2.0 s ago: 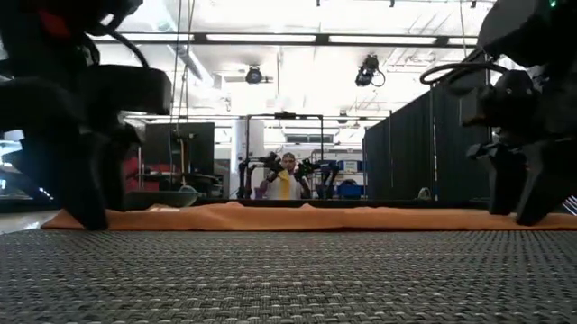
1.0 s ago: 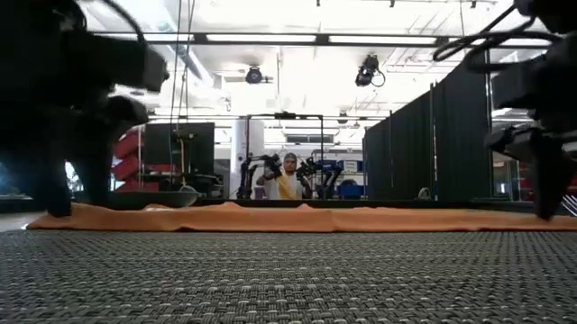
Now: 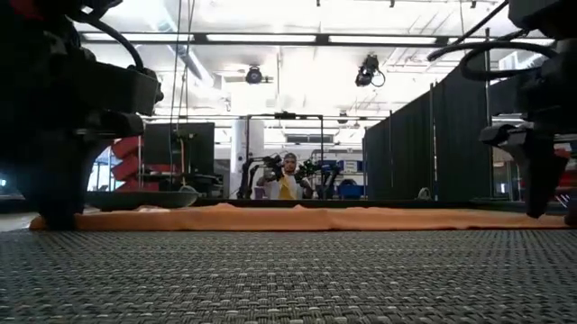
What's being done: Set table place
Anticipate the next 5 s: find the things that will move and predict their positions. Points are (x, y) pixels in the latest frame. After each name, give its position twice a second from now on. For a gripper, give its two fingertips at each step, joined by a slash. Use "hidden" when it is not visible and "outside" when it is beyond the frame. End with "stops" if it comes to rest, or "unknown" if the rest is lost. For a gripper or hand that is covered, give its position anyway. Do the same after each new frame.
orange cloth napkin: (303, 218) (303, 218) (300, 208) (305, 194) (310, 185) (306, 199) (303, 204) (301, 208) (300, 210) (298, 210) (294, 211)
left gripper: (61, 229)/(74, 216) (63, 229)/(72, 221) (52, 202)/(59, 194) (70, 178)/(77, 172) (97, 162)/(104, 158) (122, 183)/(129, 180) (130, 189)/(137, 187) (133, 171)/(143, 167) (147, 202)/(159, 196) (146, 209)/(157, 205) (145, 208)/(156, 202)
right gripper: (573, 227)/(535, 217) (566, 229)/(547, 217) (574, 207)/(563, 196) (559, 181)/(549, 173) (527, 161)/(520, 157) (479, 185)/(473, 181) (468, 193)/(461, 189) (458, 176)/(449, 170) (444, 196)/(431, 193) (492, 207)/(475, 204) (493, 183)/(486, 178)

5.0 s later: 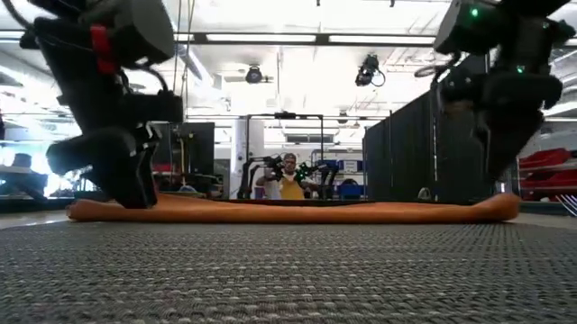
orange cloth napkin: (294, 211) (286, 210) (282, 210) (308, 209) (327, 209) (328, 210) (330, 210) (331, 211) (329, 211) (326, 209) (320, 200)
left gripper: (145, 208)/(156, 202) (164, 198)/(175, 192) (180, 190)/(189, 184) (198, 180)/(206, 175) (212, 184)/(220, 180) (221, 199)/(228, 195) (229, 213)/(236, 209) (233, 219)/(240, 215) stops
right gripper: (493, 183)/(486, 178) (484, 197)/(476, 193) (490, 205)/(478, 199) (495, 200)/(486, 195) (499, 196)/(493, 193) (507, 198)/(499, 195) (515, 199)/(506, 196) (510, 203)/(501, 199) (498, 206)/(496, 202) (482, 198)/(489, 197) (440, 157)/(447, 158)

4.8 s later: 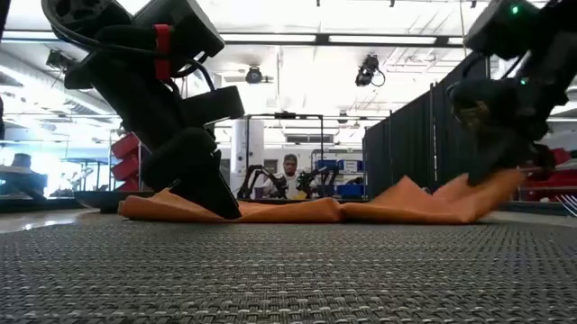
orange cloth napkin: (325, 206) (312, 191) (296, 185) (260, 178) (247, 185) (237, 192) (233, 195) (231, 200) (230, 205) (232, 207) (236, 209)
left gripper: (234, 219)/(241, 215) (236, 219)/(243, 215) (236, 219)/(243, 215) (225, 190)/(234, 184) (160, 159)/(169, 154) (154, 154)/(164, 148) (155, 157)/(165, 151) (169, 171)/(177, 165) (175, 185)/(181, 180) (144, 199)/(151, 195) (165, 193)/(172, 189)
right gripper: (470, 184)/(477, 184) (395, 116)/(401, 119) (342, 107)/(348, 111) (264, 81)/(270, 86) (225, 113)/(230, 117) (178, 145)/(186, 151) (158, 160)/(176, 168) (213, 177)/(218, 178) (264, 193)/(258, 188) (290, 200)/(283, 194) (305, 200)/(298, 194)

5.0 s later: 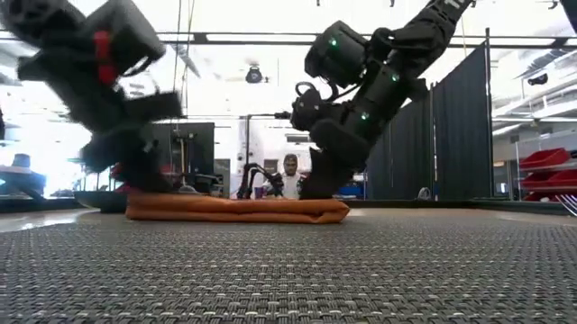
orange cloth napkin: (236, 209) (225, 209) (224, 209) (221, 209) (210, 210) (179, 210) (149, 210) (149, 220) (151, 223) (148, 222) (129, 217)
left gripper: (165, 193)/(172, 189) (184, 166)/(190, 162) (159, 181)/(177, 177) (136, 199)/(161, 192) (115, 220)/(134, 206) (79, 221)/(94, 210) (43, 222)/(54, 214) (0, 212)/(16, 193) outside (320, 206)/(339, 190) (274, 212)/(290, 198)
right gripper: (305, 200)/(298, 194) (317, 156)/(312, 149) (353, 192)/(348, 186) (380, 221)/(375, 215) (374, 221)/(369, 216) (374, 221)/(369, 216) (374, 221)/(369, 216) (374, 222)/(369, 216) (374, 222)/(368, 216) (374, 220)/(368, 214) (375, 211)/(368, 205)

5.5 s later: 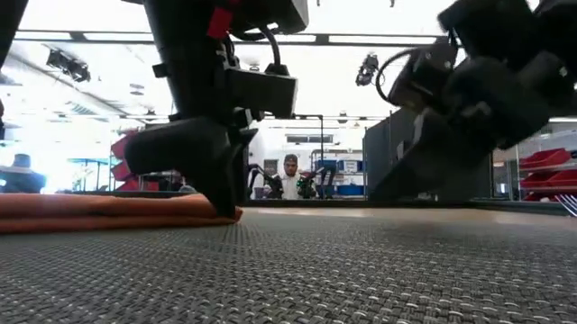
orange cloth napkin: (110, 212) (108, 212) (115, 212) (114, 214) (110, 216) (106, 218) (101, 218) (110, 219) (108, 219) (103, 219) (94, 218)
grey woven placemat: (282, 268) (282, 267) (289, 265) (292, 260) (293, 253) (294, 249) (294, 247) (288, 234) stops
left gripper: (228, 219)/(241, 207) (230, 219)/(241, 204) (243, 197)/(252, 185) (258, 202)/(266, 192) (272, 214)/(281, 206) (276, 227)/(286, 219) (266, 239)/(275, 230) (309, 225)/(319, 216) (282, 157)/(290, 153) (219, 208)/(229, 199) (188, 215)/(200, 208)
right gripper: (375, 202)/(368, 195) (389, 226)/(380, 220) (421, 233)/(404, 228) (435, 227)/(418, 222) (444, 220)/(430, 214) (470, 221)/(454, 214) (521, 234)/(499, 229) (483, 224)/(469, 218) (449, 190)/(438, 184) (426, 228)/(413, 222) (427, 228)/(414, 222)

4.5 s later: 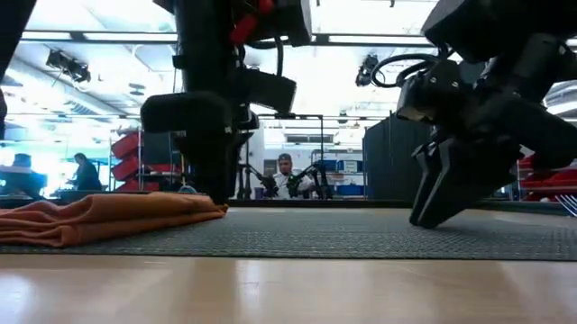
silver fork: (571, 206) (571, 206) (571, 206) (571, 206) (571, 206) (565, 209) (536, 183) (450, 128) (391, 86) (378, 78) (370, 85)
left gripper: (219, 208)/(229, 199) (188, 215)/(200, 208) (237, 189)/(245, 183) (298, 162)/(306, 156) (332, 150)/(342, 144) (332, 150)/(342, 144) (337, 144)/(350, 137) (364, 108)/(383, 97) (376, 82)/(397, 71) (374, 77)/(391, 68) (374, 75)/(386, 68)
right gripper: (426, 228)/(413, 222) (427, 228)/(414, 222) (487, 196)/(474, 194) (548, 193)/(541, 188) (575, 219)/(575, 210) (575, 225)/(575, 218) (551, 194)/(547, 189) (452, 127)/(445, 121) (388, 71)/(383, 65) (387, 46)/(383, 38) (395, 32)/(392, 21)

